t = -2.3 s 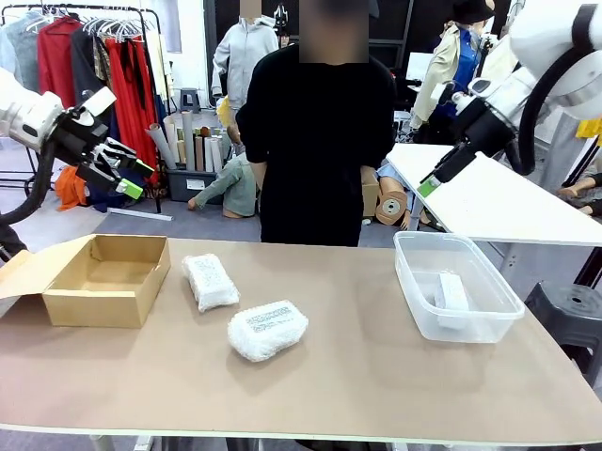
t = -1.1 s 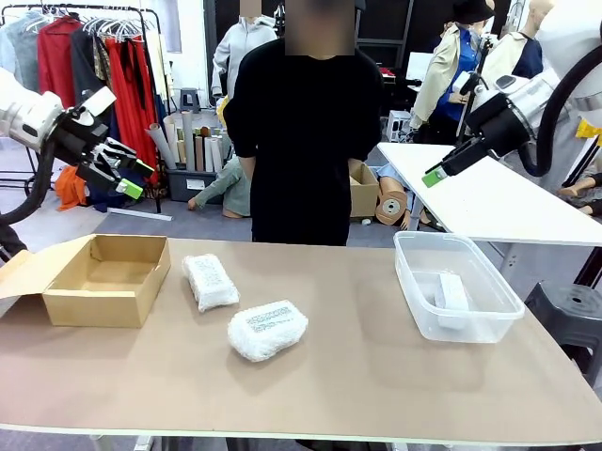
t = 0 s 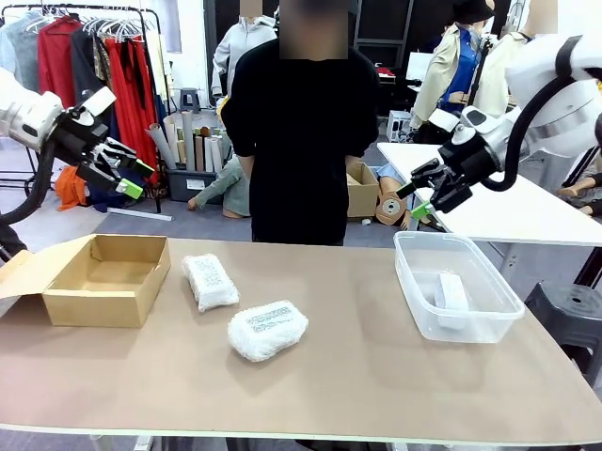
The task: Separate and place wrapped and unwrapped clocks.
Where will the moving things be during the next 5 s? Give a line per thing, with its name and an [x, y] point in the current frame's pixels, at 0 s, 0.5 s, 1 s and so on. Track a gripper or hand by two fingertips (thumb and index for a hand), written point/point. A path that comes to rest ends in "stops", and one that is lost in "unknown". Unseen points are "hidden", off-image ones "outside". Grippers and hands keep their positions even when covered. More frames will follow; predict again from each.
hand on the left: outside outside outside [257, 232]/[252, 234] [238, 230]/[229, 231] [228, 204]/[215, 200] [222, 223]/[210, 239] [229, 225]/[214, 248] [229, 223]/[214, 245] [233, 224]/[217, 243] [236, 225]/[221, 241]
robot's left gripper: [140, 193]/[151, 173] [140, 193]/[151, 173] [140, 193]/[151, 173] [140, 193]/[151, 173] [140, 193]/[151, 173] [140, 193]/[151, 173] [140, 193]/[151, 173] [140, 193]/[151, 173] [140, 193]/[151, 173] [140, 193]/[151, 173] [149, 202]/[154, 185]
robot's right gripper: [399, 196]/[413, 214] [403, 202]/[412, 220] [400, 191]/[406, 207] [400, 186]/[405, 201] stops

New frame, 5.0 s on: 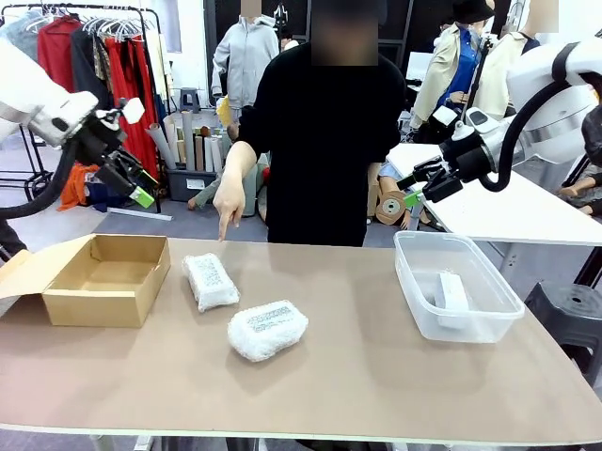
robot's left gripper: [149, 202]/[154, 185] [164, 219]/[162, 197] [165, 223]/[162, 200] [179, 227]/[163, 207] [207, 217]/[173, 209] [210, 216]/[177, 209] [211, 214]/[176, 207] [217, 228]/[180, 223] [232, 249]/[194, 251] [228, 246]/[192, 252] [226, 248]/[190, 253]

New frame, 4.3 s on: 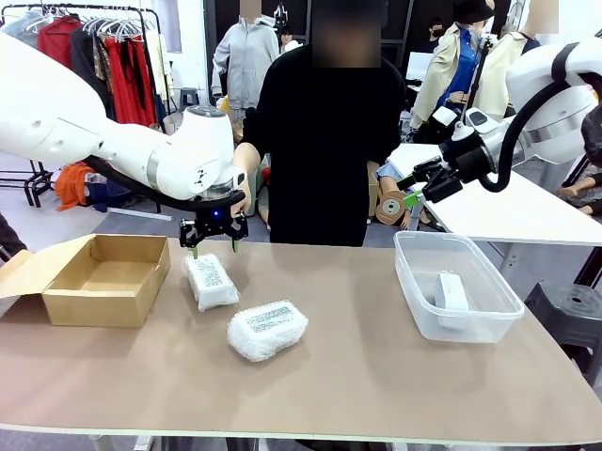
bubble-wrapped rectangular clock: [210, 282] [210, 282] [210, 282] [210, 282] [210, 282] [210, 282] [211, 282] [211, 283] [211, 284] [212, 279] [218, 252]
hand on the left: [242, 216]/[230, 233] [240, 216]/[228, 233] [238, 217]/[226, 234] [236, 219]/[224, 235] [235, 221]/[223, 237] [234, 222]/[222, 238] [237, 219]/[225, 235] [249, 220]/[240, 230] [267, 223]/[262, 224] [270, 228]/[267, 229] [272, 228]/[269, 230]
robot's left gripper: [235, 249]/[198, 254] [226, 248]/[190, 253] [226, 248]/[190, 253] [224, 257]/[188, 263] [223, 262]/[188, 270] [224, 265]/[189, 273] [224, 267]/[189, 276] [224, 273]/[190, 281] [220, 276]/[191, 283] [221, 276]/[193, 282] [233, 249]/[201, 250]

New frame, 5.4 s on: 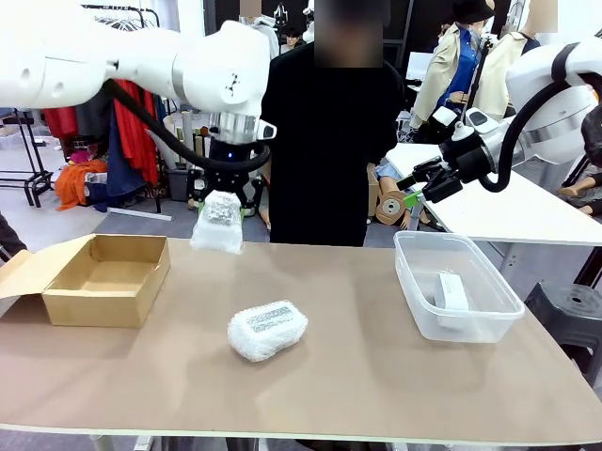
bubble-wrapped rectangular clock: [219, 222] [223, 200] [226, 177] [227, 176] [227, 177] [227, 178] [227, 178] [227, 178] [187, 171] [137, 162] [112, 163]
robot's left gripper: [238, 223]/[203, 218] [243, 195]/[207, 188] [252, 178]/[214, 168] [252, 180]/[215, 171] [252, 180]/[215, 171] [252, 180]/[215, 171] [252, 180]/[215, 171] [252, 180]/[215, 171] [235, 176]/[198, 166] [169, 158]/[131, 149] [126, 169]/[87, 164]

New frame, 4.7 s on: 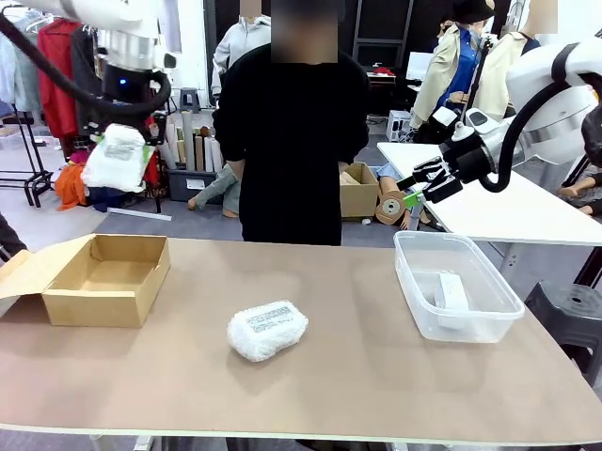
bubble-wrapped rectangular clock: [117, 159] [109, 166] [102, 172] [98, 179] [94, 185] [92, 201] [89, 220] [88, 227] [89, 229] [93, 238] [94, 252]
robot's left gripper: [146, 161]/[107, 153] [121, 172]/[82, 169] [124, 174]/[85, 171] [124, 174]/[85, 172] [115, 183]/[77, 182] [114, 198]/[78, 197] [109, 223]/[75, 219] [111, 228]/[78, 223] [112, 228]/[79, 223] [115, 238]/[85, 230] [119, 252]/[88, 245]

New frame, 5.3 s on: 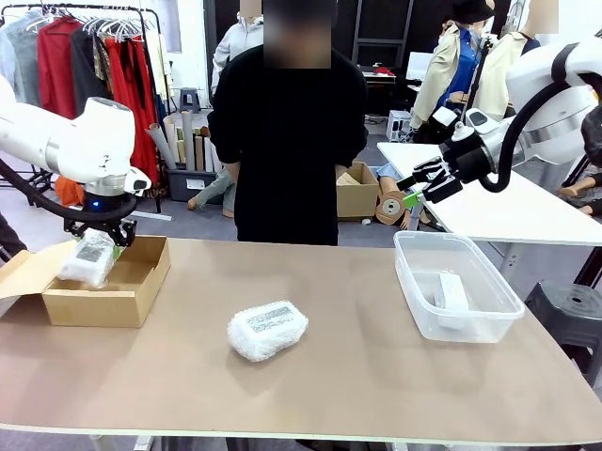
bubble-wrapped rectangular clock: [90, 257] [87, 262] [87, 269] [90, 271] [95, 273] [101, 274] stops
robot's left gripper: [114, 256]/[83, 248] [110, 260]/[78, 252] [111, 268]/[80, 261] [113, 270]/[82, 262] [114, 272]/[82, 263] [118, 270]/[81, 260] [122, 264]/[85, 253] [122, 263]/[85, 253] [122, 263]/[85, 253] [129, 255]/[92, 244] [134, 241]/[110, 228]

